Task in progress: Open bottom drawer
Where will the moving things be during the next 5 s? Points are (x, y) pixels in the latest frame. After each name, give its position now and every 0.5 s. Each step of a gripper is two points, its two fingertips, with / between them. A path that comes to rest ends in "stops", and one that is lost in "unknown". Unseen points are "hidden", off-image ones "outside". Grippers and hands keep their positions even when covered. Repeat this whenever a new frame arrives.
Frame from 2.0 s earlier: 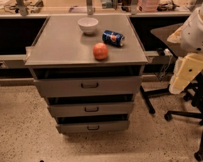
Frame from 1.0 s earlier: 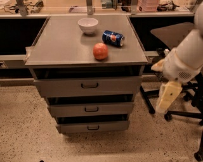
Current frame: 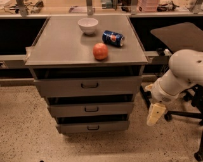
robot gripper: (145, 88)/(149, 125) (147, 86)/(149, 120) (145, 86)/(147, 119) (140, 91)/(144, 123) (130, 103)/(139, 134) (129, 104)/(139, 134) (121, 109)/(129, 137) (117, 116)/(122, 143) (116, 117)/(121, 143) (115, 119)/(118, 145) (115, 121)/(117, 146)

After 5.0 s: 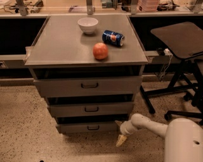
gray drawer with black handle: (93, 125) (93, 125) (93, 125) (93, 126) (93, 127) (93, 128) (93, 128) (93, 128) (93, 131) (93, 134) (93, 135)
robot gripper: (115, 121)/(117, 146) (115, 120)/(116, 140) (114, 118)/(115, 135) (114, 121)/(114, 134) (113, 122)/(114, 137) (113, 120)/(115, 140) (114, 118)/(115, 142) (112, 123)/(114, 145) (111, 129)/(114, 149) (110, 135)/(114, 152) (110, 138)/(113, 153)

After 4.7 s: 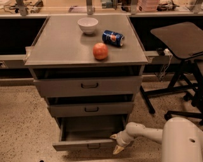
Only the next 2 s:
gray drawer with black handle: (93, 135) (93, 135) (93, 137) (93, 139) (93, 140)
robot gripper: (110, 137)/(114, 154) (110, 138)/(112, 152) (110, 141)/(112, 151) (110, 143)/(113, 152) (111, 140)/(116, 157)

